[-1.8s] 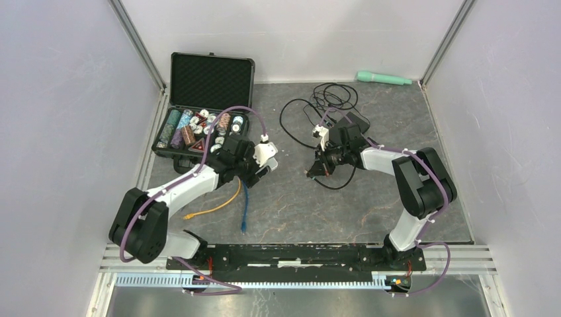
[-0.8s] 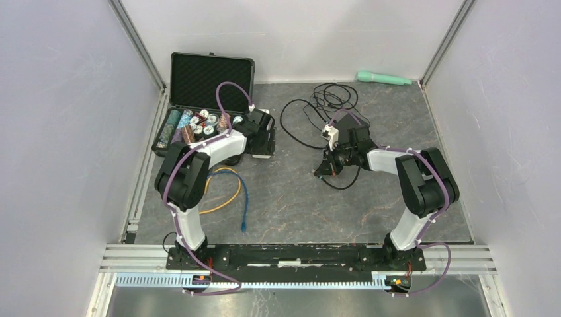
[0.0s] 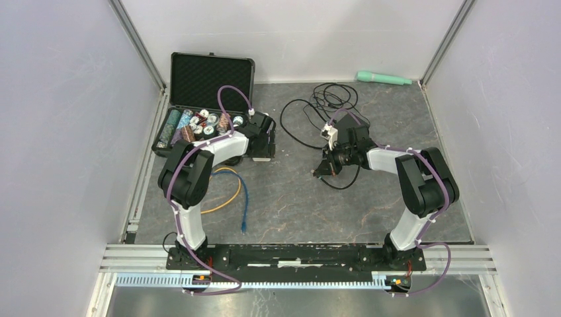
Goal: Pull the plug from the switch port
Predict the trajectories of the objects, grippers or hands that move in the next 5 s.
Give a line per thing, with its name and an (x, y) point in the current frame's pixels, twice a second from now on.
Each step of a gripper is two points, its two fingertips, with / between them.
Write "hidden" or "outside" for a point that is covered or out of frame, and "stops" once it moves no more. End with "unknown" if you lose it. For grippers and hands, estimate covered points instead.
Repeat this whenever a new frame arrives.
black network switch: (350, 129) (350, 129) (350, 129) (350, 129) (348, 130) (347, 131) (347, 135) (357, 150) (367, 165) stops
black power adapter: (372, 146) (372, 146) (372, 146) (372, 146) (371, 147) (371, 147) (372, 148) (381, 154) (390, 161) stops
black cable with teal-banded plugs: (319, 144) (318, 139) (309, 146) (306, 139) (305, 136) (306, 135) (308, 138) (318, 162) (328, 187) stops
long black ethernet cable: (334, 101) (334, 101) (334, 101) (334, 101) (333, 101) (333, 102) (332, 105) (330, 121) (328, 137) stops
robot's left gripper: (253, 156)/(271, 156) (253, 142)/(275, 144) (233, 119)/(257, 124) (228, 121)/(252, 128) (242, 122)/(264, 131) (250, 123)/(270, 134) (251, 126)/(270, 137) (250, 126)/(270, 138) (266, 136)/(280, 153) (310, 157)/(311, 175) (338, 173)/(334, 187)
robot's right gripper: (315, 172)/(315, 172) (308, 164)/(308, 164) (283, 182)/(284, 180) (276, 180)/(281, 162) (301, 138)/(312, 118) (326, 113)/(342, 103) (324, 130)/(337, 120) (334, 149)/(341, 136) (347, 174)/(351, 156) (353, 157)/(365, 146) (359, 159)/(371, 150)

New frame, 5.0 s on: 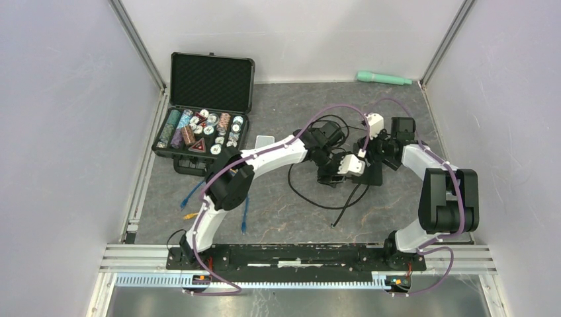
robot's left gripper: (339, 174)/(335, 187) (348, 177)/(345, 188) (347, 172)/(347, 183) (347, 172)/(347, 182) (348, 176)/(348, 181) (348, 179)/(348, 179) (347, 179)/(347, 179) (348, 183)/(348, 183) stops
robot's right gripper: (359, 159)/(372, 150) (361, 156)/(374, 150) (360, 156)/(372, 150) (359, 155)/(370, 150) (358, 155)/(369, 149) (360, 155)/(370, 150) (361, 153)/(371, 147) (350, 158)/(366, 150) (357, 163)/(378, 156) (355, 170)/(375, 163) (351, 167)/(369, 161)

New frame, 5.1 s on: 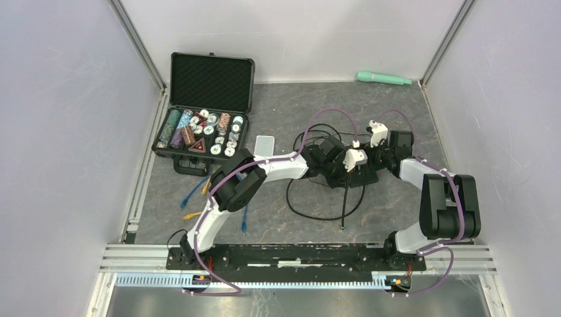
robot's left gripper: (346, 186)/(346, 186) (342, 186)/(342, 186) (339, 185)/(339, 185) (336, 186)/(336, 186) (335, 185)/(335, 185) (329, 191)/(329, 191) (312, 190)/(312, 191) (299, 186)/(300, 187) (298, 181)/(301, 191) (297, 167)/(301, 182) (290, 154)/(297, 169)
robot's right gripper: (351, 166)/(369, 160) (350, 166)/(366, 160) (349, 165)/(365, 160) (347, 166)/(363, 160) (347, 166)/(363, 161) (347, 166)/(363, 160) (349, 167)/(367, 160) (356, 159)/(375, 147) (375, 158)/(391, 141) (372, 159)/(387, 142) (373, 150)/(387, 135)

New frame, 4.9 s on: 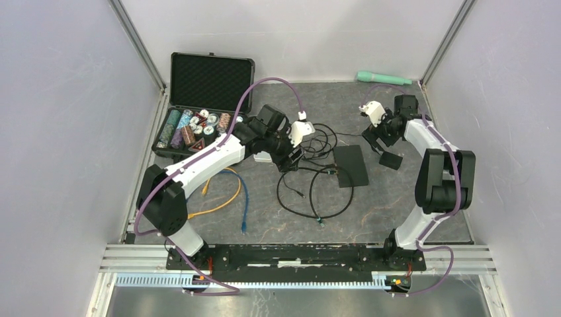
black power adapter: (391, 160) (391, 160) (393, 159) (388, 123) (384, 88) (381, 61) (386, 61) (386, 74) (383, 94) (374, 99) (365, 104)
long black ethernet cable: (313, 144) (313, 144) (313, 144) (313, 144) (313, 143) (313, 142) (314, 141) (314, 133) (314, 130) (313, 120) (311, 110)
robot's left gripper: (290, 154)/(297, 169) (290, 154)/(297, 169) (288, 152)/(296, 168) (286, 122)/(300, 141) (309, 97)/(322, 117) (337, 94)/(344, 114) (340, 111)/(340, 111) (336, 89)/(336, 89) (341, 76)/(341, 76) (339, 69)/(339, 69) (316, 17)/(316, 17)
robot's right gripper: (374, 149)/(388, 133) (371, 154)/(379, 145) (377, 149)/(377, 149) (385, 105)/(385, 105) (382, 56)/(382, 56) (379, 36)/(379, 36) (389, 26)/(389, 26) (379, 65)/(379, 65) (382, 74)/(382, 74) (373, 84)/(373, 84) (360, 87)/(360, 87)

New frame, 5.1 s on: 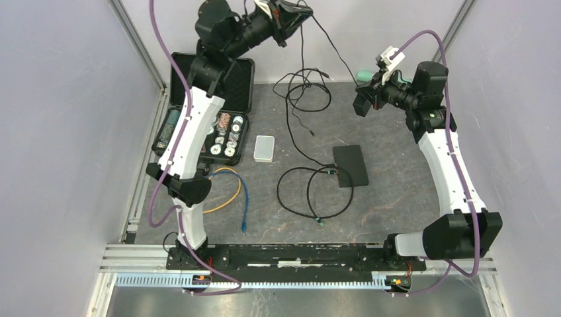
black power adapter: (362, 104) (360, 103) (357, 125) (359, 126) (354, 140) (326, 143) (299, 145) (294, 145) (293, 153) (296, 161) (298, 152)
long black ethernet cable: (308, 107) (300, 114) (286, 139) (282, 148) (281, 151) (282, 154) (283, 155) (287, 152) (291, 151) (294, 149) (298, 145)
robot's left gripper: (310, 8)/(310, 8) outside (282, 63)/(282, 63) (273, 87)/(273, 87) (270, 122)/(270, 122) (256, 168)/(256, 168) (280, 112)/(280, 112) (292, 108)/(292, 108) (295, 115)/(295, 115) (301, 114)/(301, 114) (279, 108)/(290, 115)
robot's right gripper: (358, 87)/(358, 87) (355, 81)/(355, 81) (352, 110)/(352, 110) (353, 110)/(353, 110) (346, 129)/(346, 129) (326, 142)/(326, 142) (293, 133)/(293, 133) (285, 128)/(285, 128) (284, 129)/(285, 126) (283, 130)/(284, 127) (295, 110)/(295, 110)

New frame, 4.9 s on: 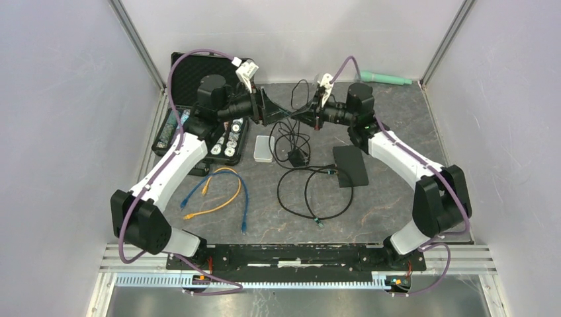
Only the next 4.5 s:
black network switch: (351, 166) (351, 166) (351, 166) (336, 166) (321, 166) (316, 165) (309, 165) (302, 164) (298, 164) (295, 163)
black power adapter: (296, 158) (303, 141) (308, 135) (337, 124) (367, 114) (379, 123) (394, 123) (406, 121) (411, 121) (415, 122)
black cable with teal-banded plugs: (316, 193) (316, 193) (316, 193) (304, 196) (291, 199) (287, 200) (281, 200) (276, 200) (273, 200) (270, 200)
long black ethernet cable: (295, 147) (304, 137) (309, 130) (305, 124) (299, 119) (302, 119) (298, 120) (295, 121) (289, 124) (284, 127)
robot's left gripper: (283, 108)/(292, 114) (269, 114)/(281, 130) (288, 125)/(293, 132) (296, 117)/(296, 117) (262, 132)/(262, 132) (242, 142)/(242, 142) (224, 138)/(224, 138) (215, 136)/(215, 136) (206, 137)/(206, 137) (228, 137)/(230, 138)
robot's right gripper: (292, 115)/(292, 115) (303, 91)/(303, 91) (308, 86)/(308, 86) (323, 80)/(323, 80) (365, 71)/(365, 71) (408, 69)/(408, 69) (432, 75)/(432, 75) (450, 75)/(450, 75) (479, 74)/(479, 74) (410, 82)/(410, 82)

